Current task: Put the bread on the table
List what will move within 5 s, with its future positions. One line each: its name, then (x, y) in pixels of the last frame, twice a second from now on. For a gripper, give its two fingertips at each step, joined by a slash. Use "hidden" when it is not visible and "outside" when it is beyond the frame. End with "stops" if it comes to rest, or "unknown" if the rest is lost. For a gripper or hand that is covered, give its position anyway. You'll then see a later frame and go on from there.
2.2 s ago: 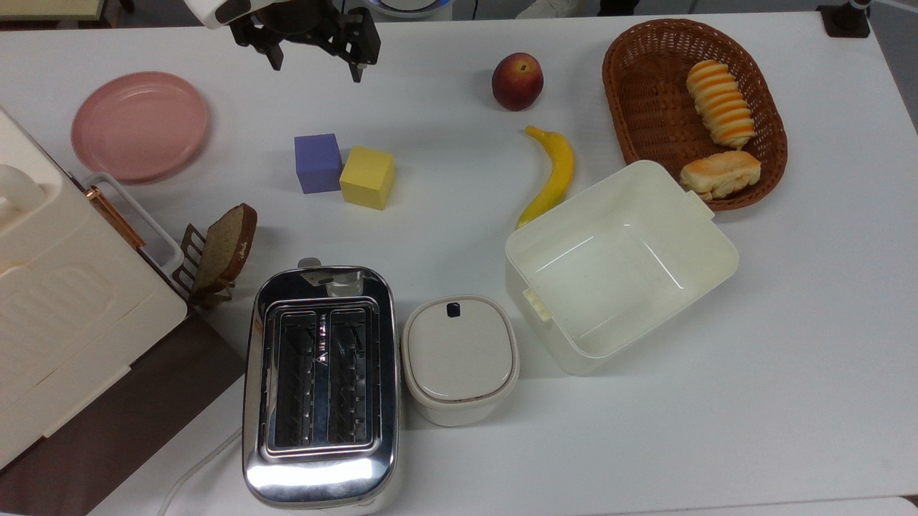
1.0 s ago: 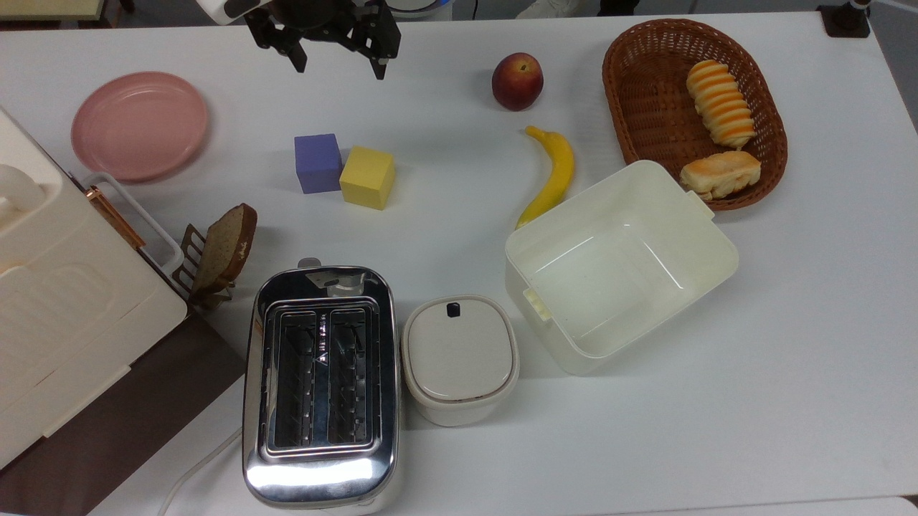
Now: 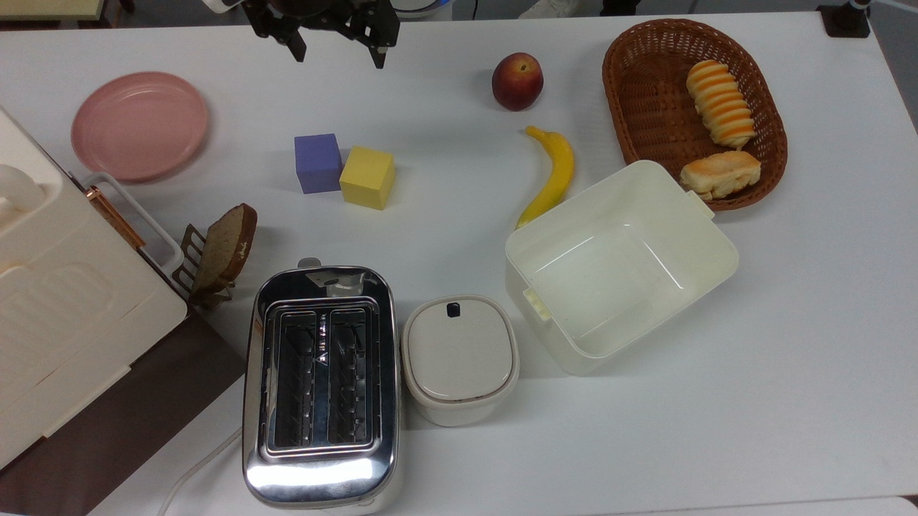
gripper: (306, 60)/(378, 65) (311, 56)/(383, 60) (330, 58)/(402, 60) (333, 54)/(404, 56) (346, 53)/(417, 53) (516, 60)/(585, 44) (650, 59)/(710, 43) (692, 82)/(745, 73) (699, 106)/(739, 102) (692, 109)/(693, 109) (629, 74)/(656, 70)

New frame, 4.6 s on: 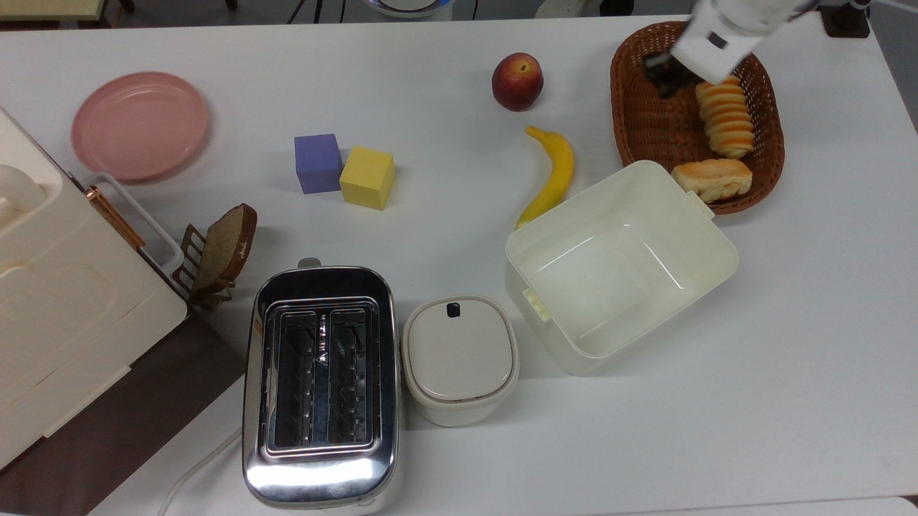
gripper: (667, 96)/(667, 96) (636, 74)/(677, 68) (690, 102)/(745, 103) (692, 120)/(741, 122) (710, 131)/(713, 131) (633, 57)/(636, 57) (508, 79)/(523, 80) (427, 83)/(496, 89) (470, 76)/(540, 77) (659, 75)/(723, 74) (692, 112)/(749, 113)

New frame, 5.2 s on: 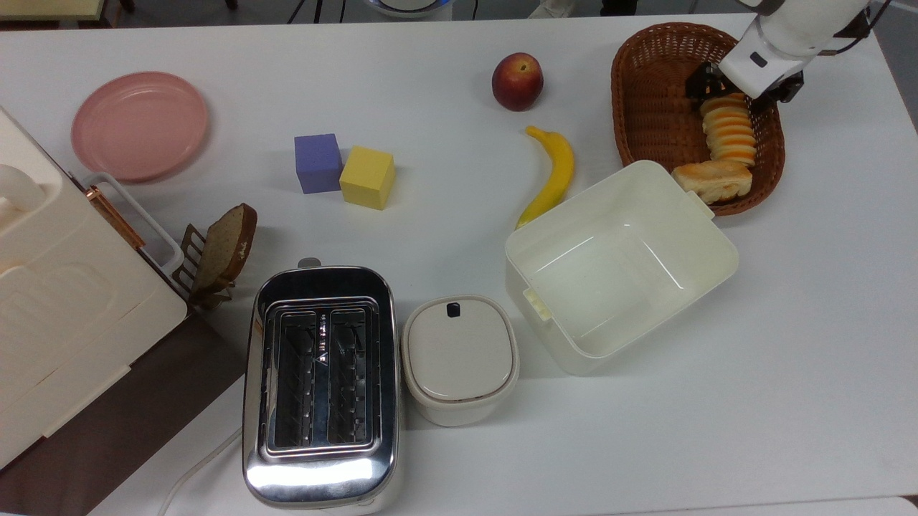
long striped bread roll: (729, 128) (734, 131) (734, 138) (734, 138) (734, 138) (734, 139) (733, 139) (749, 139) stops
gripper: (698, 109)/(753, 111) (717, 114)/(744, 115) (704, 110)/(704, 110) (648, 77)/(668, 77) (681, 91)/(742, 96) (691, 135)/(750, 144) (702, 136)/(748, 142) (736, 140)/(737, 140) (715, 109)/(715, 109) (676, 89)/(705, 92) (687, 86)/(752, 90)

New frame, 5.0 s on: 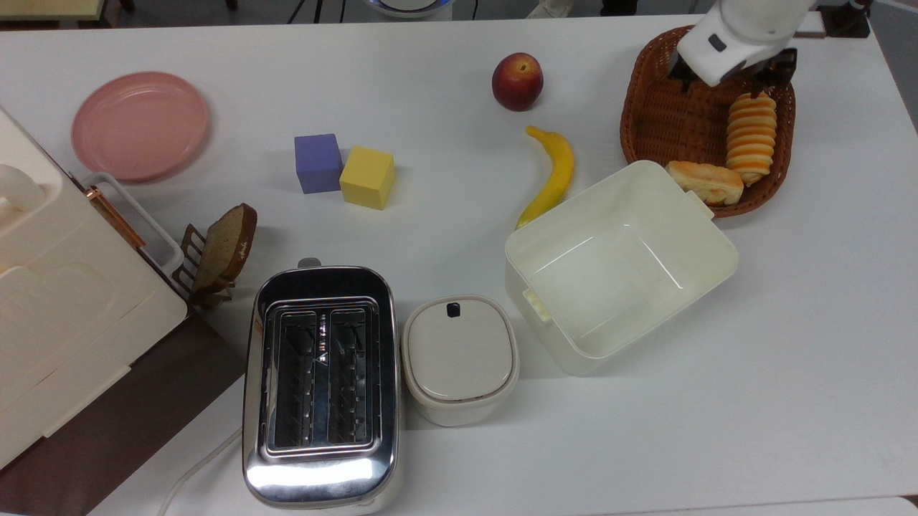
long striped bread roll: (750, 139) (753, 142) (756, 143) (756, 143) (756, 143) (756, 143) (753, 143) (722, 125) (605, 82) (520, 132) (524, 160)
short golden bread bun: (704, 182) (709, 183) (711, 185) (711, 185) (711, 185) (711, 185) (708, 184) (694, 181) (706, 156) (713, 146) (713, 146)
gripper: (688, 89)/(752, 92) (703, 131)/(764, 137) (710, 131)/(772, 137) (713, 130)/(776, 136) (722, 131)/(785, 136) (726, 137)/(784, 141) (746, 142)/(763, 143) (740, 122)/(748, 122) (617, 63)/(626, 63) (465, 61)/(509, 59) (352, 71)/(424, 71)

